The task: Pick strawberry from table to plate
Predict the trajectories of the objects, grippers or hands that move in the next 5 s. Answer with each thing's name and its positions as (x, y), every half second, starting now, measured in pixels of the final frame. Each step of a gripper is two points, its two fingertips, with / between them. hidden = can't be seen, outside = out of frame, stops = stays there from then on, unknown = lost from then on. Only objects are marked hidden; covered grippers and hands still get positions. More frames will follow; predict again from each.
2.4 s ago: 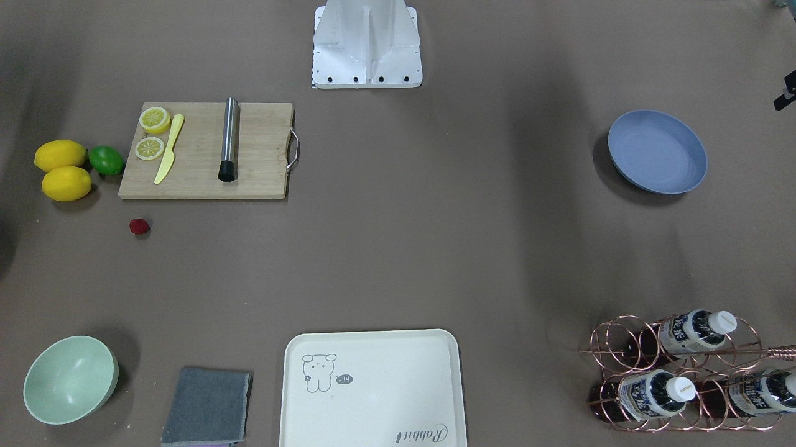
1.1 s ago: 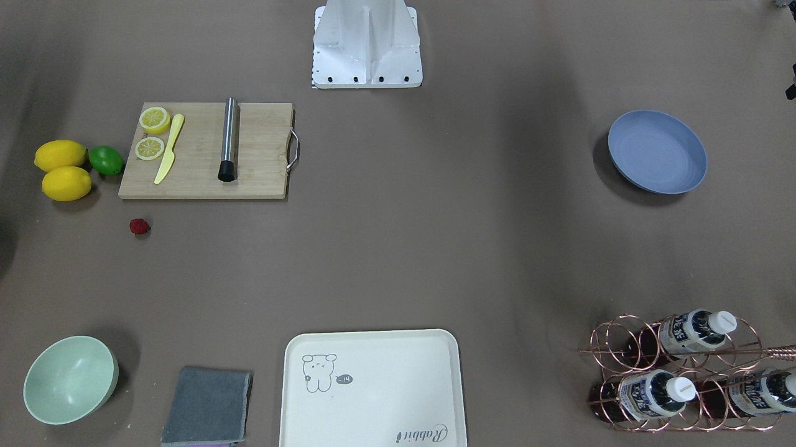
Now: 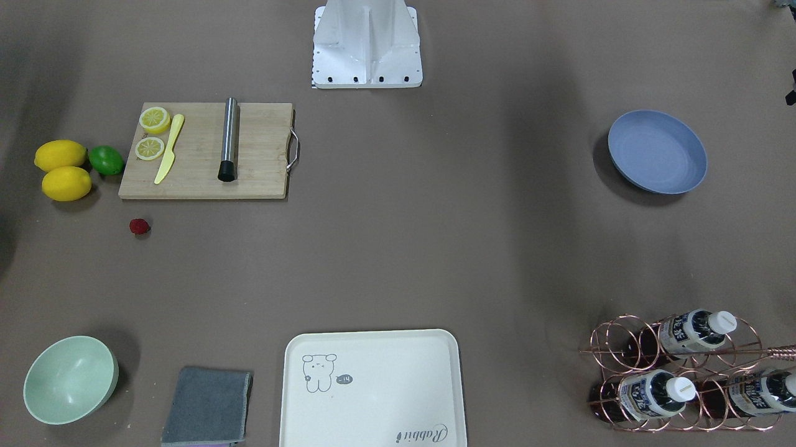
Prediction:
blue plate: (657, 151) (657, 151) (657, 151) (657, 151) (657, 151) (657, 151) (657, 151) (642, 156) (612, 166) (582, 175) (525, 183)
robot's left gripper: outside/(790, 104) outside/(785, 105) outside/(773, 112) outside/(771, 114) outside/(757, 127) (753, 163)/(716, 155) (731, 172)/(699, 165) (710, 170)/(688, 164) (691, 168)/(689, 168) (653, 178)/(651, 177) (578, 195)/(577, 194)

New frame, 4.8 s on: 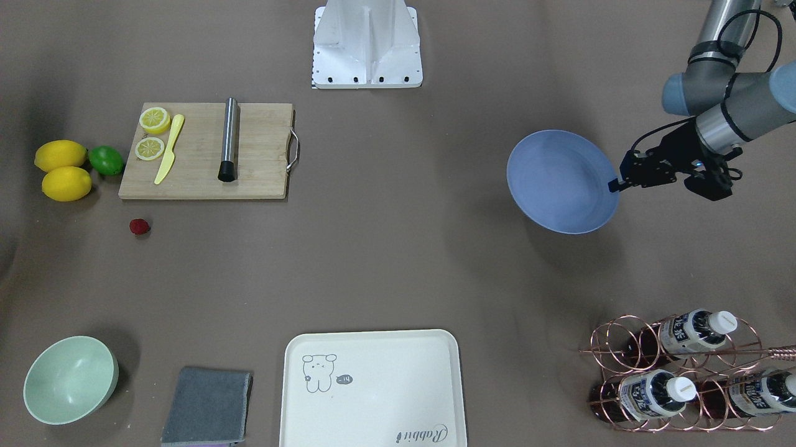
blue plate: (563, 181) (462, 187) (403, 187) (372, 185) (352, 184) stops
red strawberry: (139, 226) (139, 226) (139, 226) (139, 226) (139, 226) (139, 226) (139, 226) (148, 225) (191, 218) (247, 205) (317, 185)
robot's left gripper: (610, 190)/(609, 189) (513, 195)/(511, 195) (438, 183)/(436, 183) (412, 181)/(411, 180) (406, 182)/(391, 181) (416, 182)/(380, 178) (416, 183)/(380, 179) (418, 185)/(382, 182) (482, 200)/(444, 195) (566, 213)/(527, 206) (584, 203)/(545, 197)
robot's right gripper: outside (21, 206)/outside (52, 208)/outside (71, 204)/(18, 214) (110, 205)/(60, 214) (149, 223)/(103, 232) (155, 224)/(123, 231) (155, 225)/(139, 228) (233, 212)/(218, 214) (356, 173)/(342, 173) (378, 175)/(365, 175)

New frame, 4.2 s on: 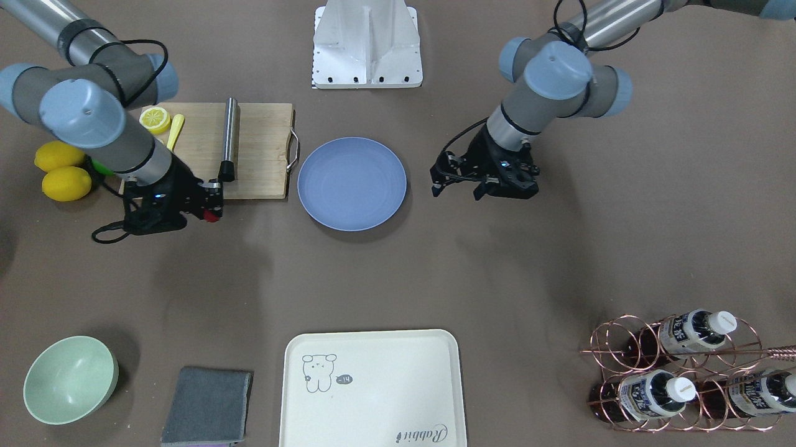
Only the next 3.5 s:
red strawberry: (211, 215) (281, 195) (351, 175) (366, 172) stops
robot's left gripper: (532, 209)/(492, 203) (577, 208)/(538, 202) (586, 202)/(547, 196) (613, 206)/(573, 198) (739, 204)/(692, 192) outside/(790, 171) outside outside
robot's right gripper: (301, 191)/(287, 192) (375, 172)/(362, 172) (379, 176)/(362, 176) (359, 171)/(316, 168) (196, 195)/(144, 198) outside outside outside

